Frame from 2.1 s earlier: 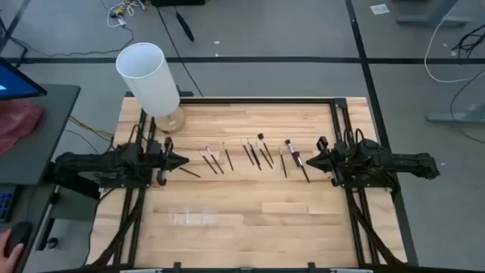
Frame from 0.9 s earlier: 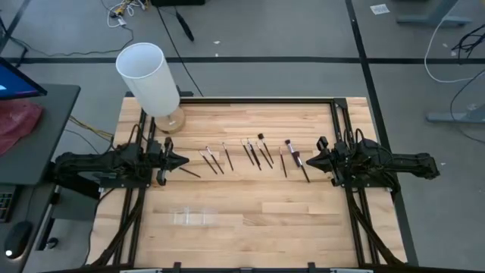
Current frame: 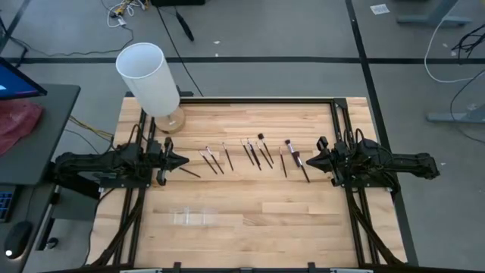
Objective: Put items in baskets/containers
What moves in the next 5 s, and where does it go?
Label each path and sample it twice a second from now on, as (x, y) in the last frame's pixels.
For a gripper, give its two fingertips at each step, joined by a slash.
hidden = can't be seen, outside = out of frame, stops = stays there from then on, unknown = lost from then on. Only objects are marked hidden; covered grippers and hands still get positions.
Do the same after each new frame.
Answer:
thick makeup brush with round head: (293, 153) (293, 153) (293, 153) (293, 153) (293, 153) (292, 153) (279, 147) (251, 143) (227, 152) (225, 157) (221, 160)
robot's left gripper: (189, 160)/(189, 161) (189, 160)/(189, 161) (189, 160)/(189, 160) (189, 160)/(189, 160) (189, 153)/(189, 153) (189, 151)/(189, 151) (190, 151)/(190, 151) (202, 152)/(202, 153) (228, 154)/(228, 166) (236, 151)/(235, 163) (235, 164)/(234, 166)
robot's right gripper: (306, 163)/(306, 162) (310, 147)/(310, 146) (294, 145)/(294, 145) (286, 147)/(289, 144) (287, 146)/(294, 142) (290, 150)/(293, 149) (269, 145)/(270, 144) (249, 141)/(249, 139) (225, 153)/(225, 152) (224, 160)/(224, 158) (224, 164)/(224, 158)

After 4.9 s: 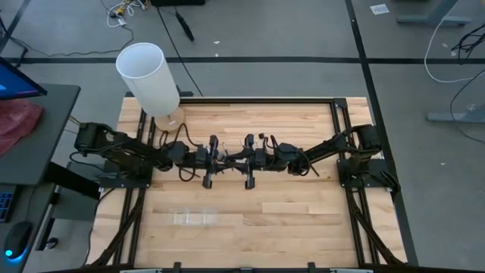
thick makeup brush with round head: (224, 159) (211, 167) (182, 199) (182, 206) (182, 212) stops
long makeup brush with wide head: (308, 162) (308, 162) (308, 162) (308, 162) (308, 162) (308, 162) (308, 162) (308, 162) (308, 161) (302, 158) (280, 159)
thin eyeliner brush: (287, 161) (289, 159) (292, 158) (293, 157) (295, 157) (296, 158) (297, 158) (298, 158) (298, 158) (296, 158) (290, 162)
robot's left gripper: (235, 163)/(235, 165) (219, 170)/(219, 173) (187, 201)/(187, 204) (182, 209)/(182, 211) (182, 208)/(183, 214) (175, 209)/(174, 217) (189, 171)/(190, 177) (195, 150)/(196, 153) (201, 154)/(202, 157) (205, 158)/(206, 161) (218, 162)/(218, 165)
robot's right gripper: (224, 162)/(224, 158) (227, 167)/(227, 158) (227, 166)/(227, 157) (227, 164)/(227, 155) (227, 162)/(227, 153) (233, 154)/(235, 145) (281, 163)/(284, 156) (303, 158)/(309, 154) (306, 159)/(310, 156) (300, 157)/(301, 156) (284, 142)/(284, 142)

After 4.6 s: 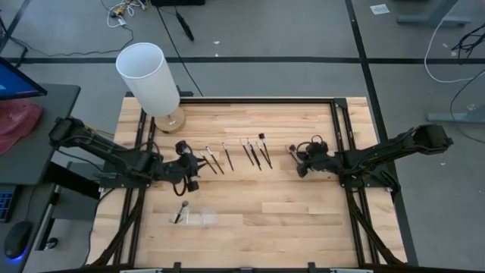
long makeup brush with wide head: (301, 158) (274, 159) (248, 160) (236, 162) (228, 164) (224, 161) (220, 162) (217, 164) stops
thin eyeliner brush: (296, 159) (289, 163) (282, 167) stops
robot's left gripper: (207, 160)/(207, 163) (223, 164)/(223, 167) (243, 157)/(242, 169) (242, 166)/(240, 177) (240, 171)/(240, 172) (228, 163)/(228, 164) (217, 169)/(217, 170) (217, 168)/(218, 170) (218, 168)/(218, 169) (219, 163)/(219, 165) (219, 162)/(220, 164)
robot's right gripper: (297, 154)/(297, 153) (281, 143)/(281, 142) (246, 160)/(245, 160) (234, 165)/(234, 164) (232, 167)/(232, 165) (236, 164)/(237, 156) (218, 168)/(219, 159) (216, 168)/(216, 164) (215, 167)/(215, 162) stops

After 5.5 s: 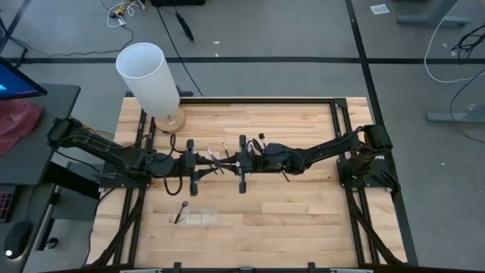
long makeup brush with wide head: (217, 164) (209, 185) (199, 208) (204, 210) stops
slim black makeup brush with pale tip: (248, 152) (248, 152) (248, 152) (248, 152) (248, 152) (248, 152) (248, 152) (248, 152) (248, 152) (247, 154) (231, 163)
robot's left gripper: (217, 163)/(218, 169) (193, 166)/(193, 176) (186, 189)/(184, 198) (185, 191)/(182, 199) (186, 192)/(184, 200) (186, 192)/(184, 200) (187, 190)/(185, 198) (187, 188)/(186, 196) (190, 191)/(189, 199) stops
robot's right gripper: (215, 164)/(215, 163) (213, 192)/(212, 191) (197, 208)/(197, 207) (203, 210)/(203, 209) (205, 208)/(206, 203) (212, 207)/(213, 200) (237, 177)/(239, 173) (236, 152)/(242, 147) (243, 153)/(247, 150) (246, 158)/(247, 157) (228, 162)/(228, 161)

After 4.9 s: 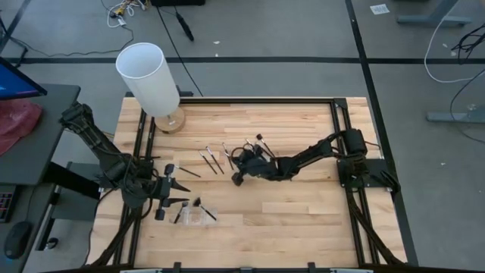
slim black makeup brush with pale tip: (235, 161) (217, 172) (207, 183) (207, 192) (207, 197) (204, 199) (192, 211) (188, 214) (190, 213) stops
thin eyeliner brush: (284, 168) (290, 165) (296, 163) (303, 162) (310, 161) (316, 160) (323, 159) (327, 159) (330, 159) (333, 159) (334, 159)
robot's left gripper: (190, 191)/(189, 199) (193, 185)/(192, 193) (205, 190)/(202, 205) (205, 190)/(204, 204) (208, 193)/(206, 207) (209, 200)/(209, 203) (196, 209)/(196, 210) (185, 214)/(185, 216) (194, 206)/(194, 207) stops
robot's right gripper: (232, 160)/(232, 160) (218, 172)/(218, 172) (209, 185)/(209, 185) (210, 196)/(210, 195) (210, 198)/(210, 198) (210, 200)/(210, 199) (210, 200)/(210, 194) (211, 196)/(212, 190) stops

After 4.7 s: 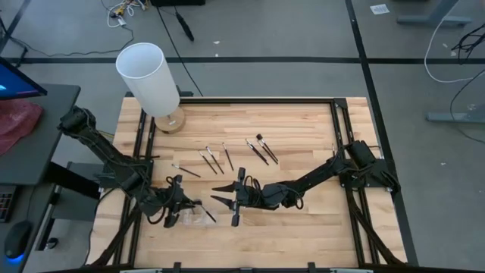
makeup brush with flat dark head: (267, 147) (267, 147) (267, 147) (267, 147) (267, 147) (267, 147) (267, 147) (267, 147) (268, 147) (258, 144) (236, 161)
robot's left gripper: (195, 204)/(195, 207) (195, 203)/(193, 211) (190, 199)/(188, 206) (186, 191)/(186, 197) (186, 179)/(186, 185) (187, 178)/(187, 184) (187, 178)/(187, 184) (187, 177)/(188, 183) (187, 177)/(188, 183) (187, 177)/(188, 183) (193, 186)/(193, 192)
robot's right gripper: (211, 196)/(212, 190) (211, 196)/(212, 190) (211, 197)/(212, 191) (225, 180)/(228, 176) (252, 158)/(256, 152) (263, 148)/(268, 143) (265, 145)/(269, 142) (267, 148)/(270, 145) (271, 148)/(272, 148) (263, 144)/(263, 144) (231, 161)/(231, 161)

